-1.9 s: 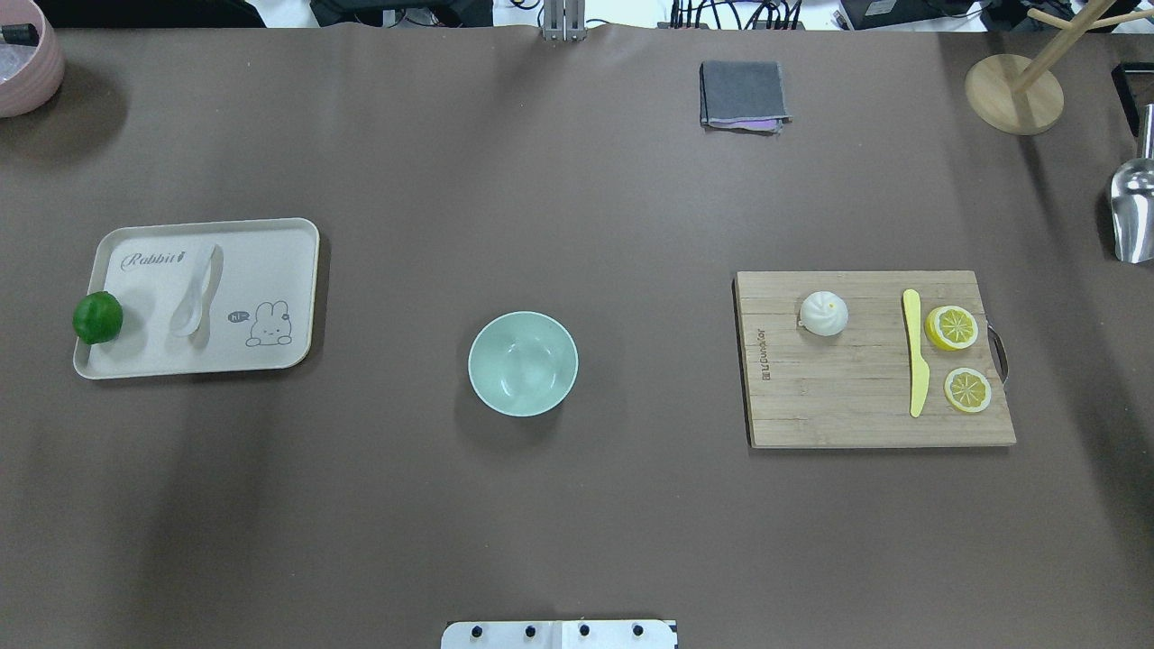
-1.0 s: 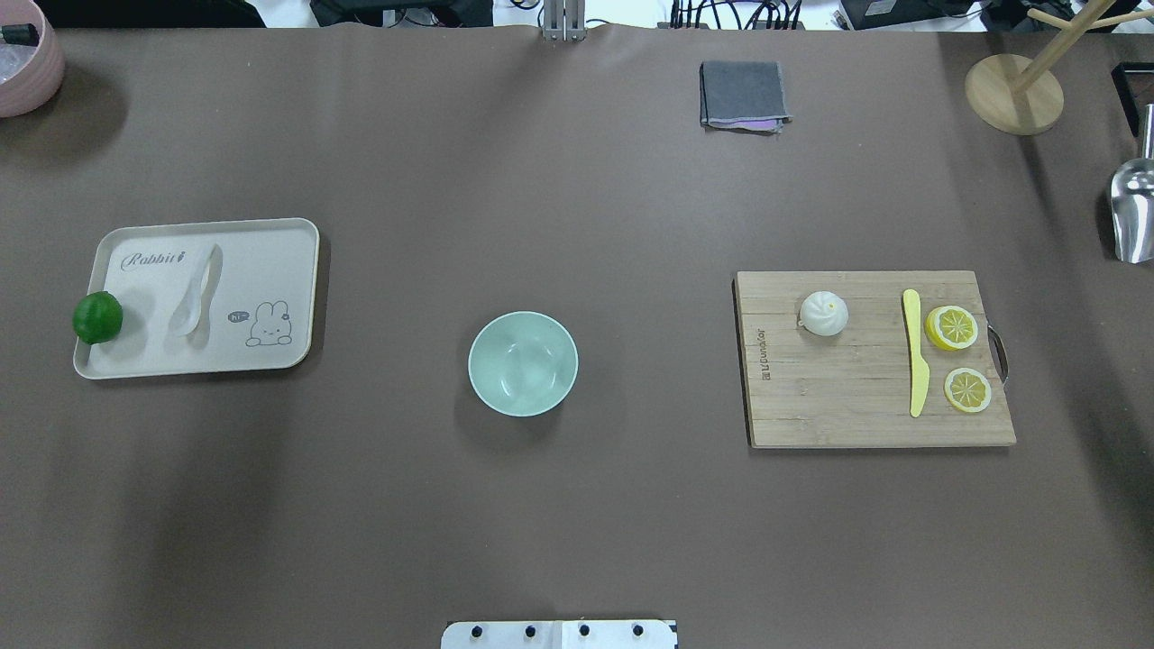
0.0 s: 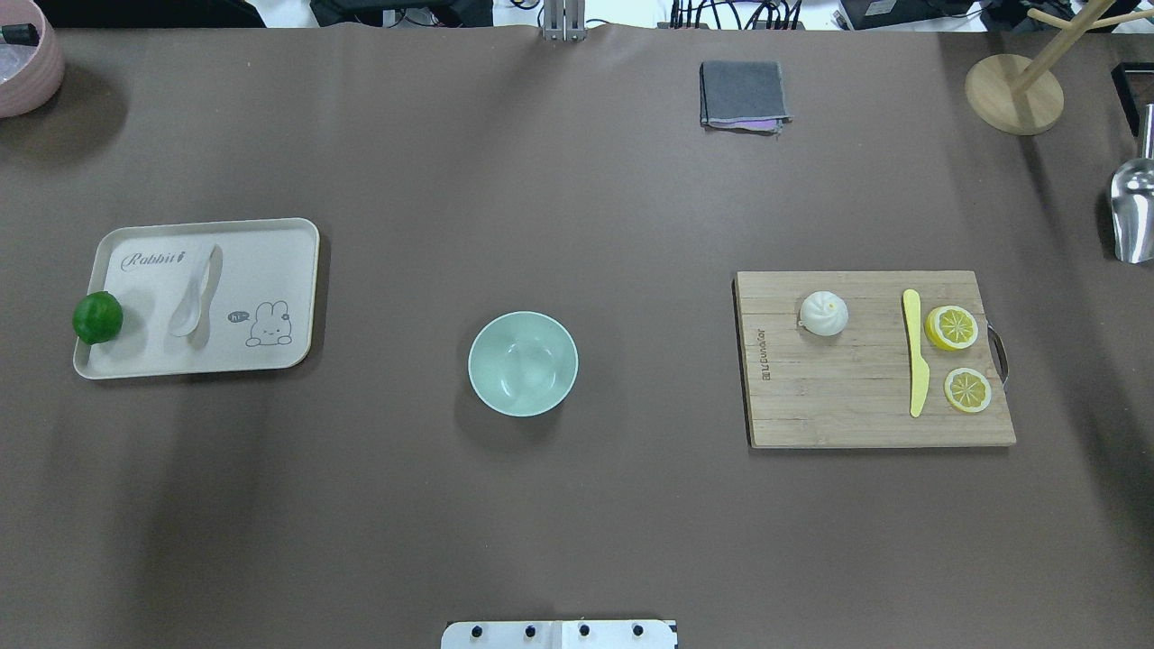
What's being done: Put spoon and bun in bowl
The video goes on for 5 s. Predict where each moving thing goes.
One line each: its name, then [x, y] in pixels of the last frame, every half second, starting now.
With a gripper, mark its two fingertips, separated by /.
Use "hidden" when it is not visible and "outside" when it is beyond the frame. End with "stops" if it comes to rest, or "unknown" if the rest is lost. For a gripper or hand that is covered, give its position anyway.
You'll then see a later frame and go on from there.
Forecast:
white ceramic spoon: [193, 297] [193, 297] [193, 297] [193, 297] [193, 297] [200, 294] [222, 282] [245, 271] [395, 285] [501, 337] [515, 348]
robot's left gripper: outside outside outside outside [90, 252]/[149, 260] [156, 273]/[203, 282] [187, 284]/[219, 291] [242, 270]/[246, 271] [395, 275]/[399, 274] [504, 328]/[508, 328] [493, 333]/[542, 330]
robot's right gripper: outside outside outside [1110, 262]/outside [1047, 260]/[1097, 239] [1038, 263]/[1087, 241] [1038, 262]/[1087, 241] [1034, 260]/[1082, 238] [970, 260]/[1019, 240] [876, 285]/[926, 267] [812, 311]/[863, 295]

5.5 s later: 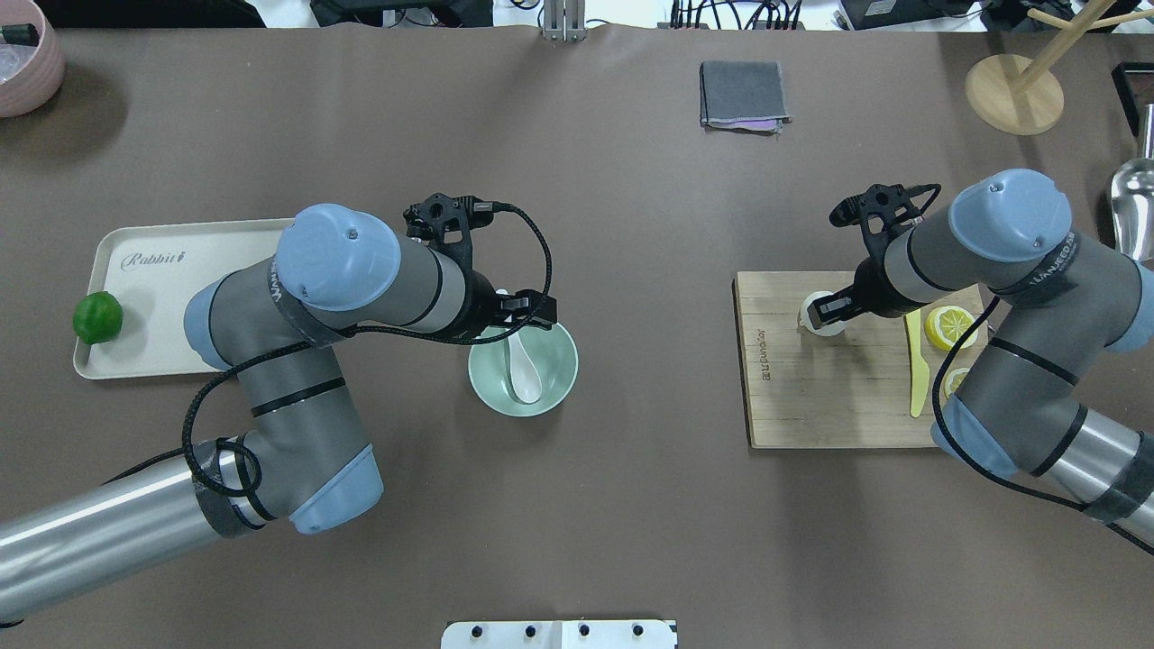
white steamed bun: [824, 314] [780, 286] hidden hidden [523, 388] stops
robot's left gripper: [479, 325]/[543, 321] [414, 274]/[477, 266] [201, 238]/[256, 240] [150, 235]/[202, 240] [139, 237]/[191, 242] outside/[39, 255] outside outside outside outside outside
robot's right gripper: [814, 321]/[845, 311] [790, 295]/[803, 292] [603, 322]/[613, 322] [498, 377]/[521, 378] [556, 322]/[627, 327] [821, 268]/[889, 259] [1097, 261]/outside outside outside stops

